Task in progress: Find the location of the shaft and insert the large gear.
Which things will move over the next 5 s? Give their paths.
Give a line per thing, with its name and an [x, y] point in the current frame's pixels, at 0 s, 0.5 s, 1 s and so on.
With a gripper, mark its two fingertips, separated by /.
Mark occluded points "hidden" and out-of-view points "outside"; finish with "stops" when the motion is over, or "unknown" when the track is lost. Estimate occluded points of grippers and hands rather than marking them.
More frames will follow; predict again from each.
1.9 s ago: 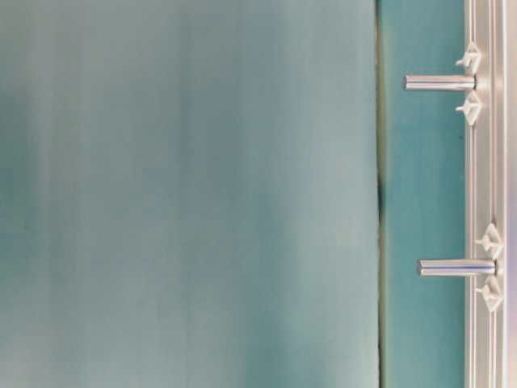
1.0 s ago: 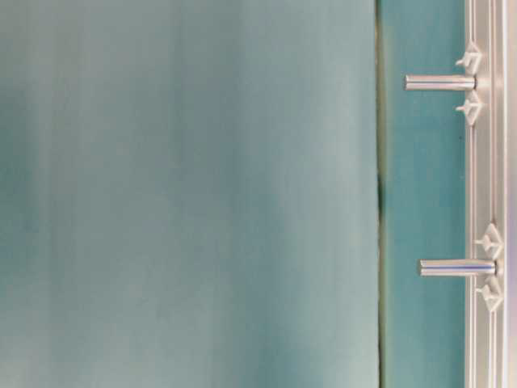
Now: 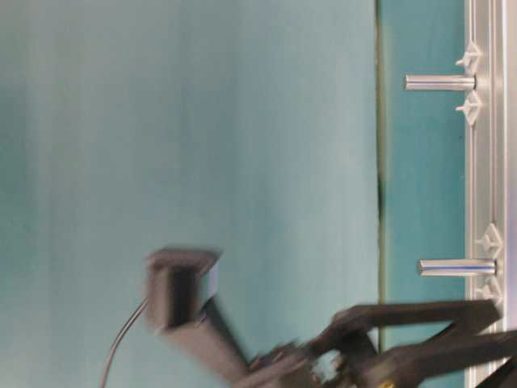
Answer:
robot's left gripper: [447, 276]/[504, 307] outside outside outside outside outside outside outside outside outside [361, 212]/[388, 226]

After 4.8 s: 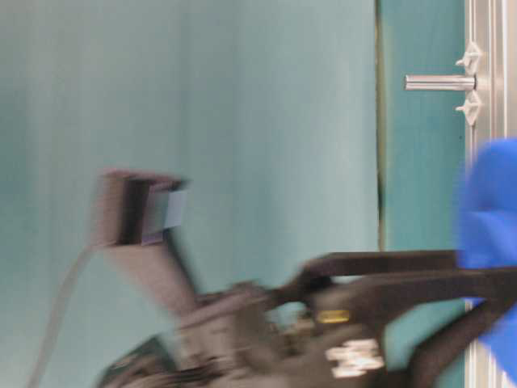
large blue gear: [509, 257] [454, 199] [400, 140] [346, 82] [371, 79] [415, 66] [410, 71] [406, 77] [405, 79] stops
robot's left gripper: [437, 220]/[485, 235] [288, 191]/[304, 200] [271, 122]/[292, 118] [279, 67]/[304, 50] [310, 61]/[338, 44] [354, 52]/[390, 38] [362, 87]/[397, 80] [366, 107]/[400, 103] [375, 124]/[409, 123] [358, 107]/[389, 103] [350, 100]/[385, 95]

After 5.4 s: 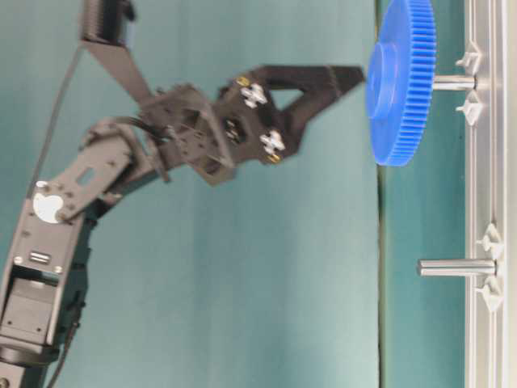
large blue gear: [402, 81] [406, 80] [448, 81] [459, 82] stops
robot's left gripper: [316, 70]/[348, 60] [349, 77]/[384, 66] [357, 84]/[392, 73] [300, 74]/[326, 60] [220, 96]/[226, 77] [188, 164]/[178, 150] [187, 231]/[171, 231] [176, 270]/[158, 280] [177, 304]/[159, 323] [179, 331]/[161, 357] [190, 349]/[174, 379]

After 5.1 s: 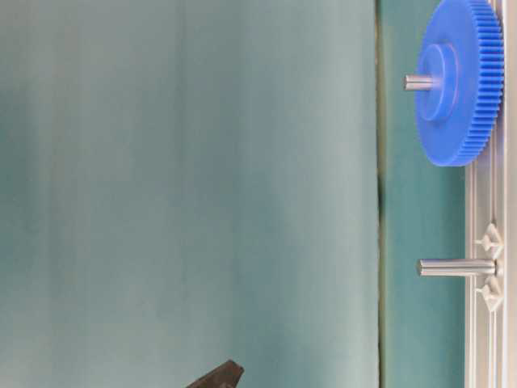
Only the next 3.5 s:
robot's left gripper: [190, 351]/[174, 382] [194, 353]/[179, 385] [190, 351]/[173, 383] [191, 352]/[171, 383] [194, 353]/[175, 385] [202, 357]/outside [207, 359]/outside [209, 360]/outside

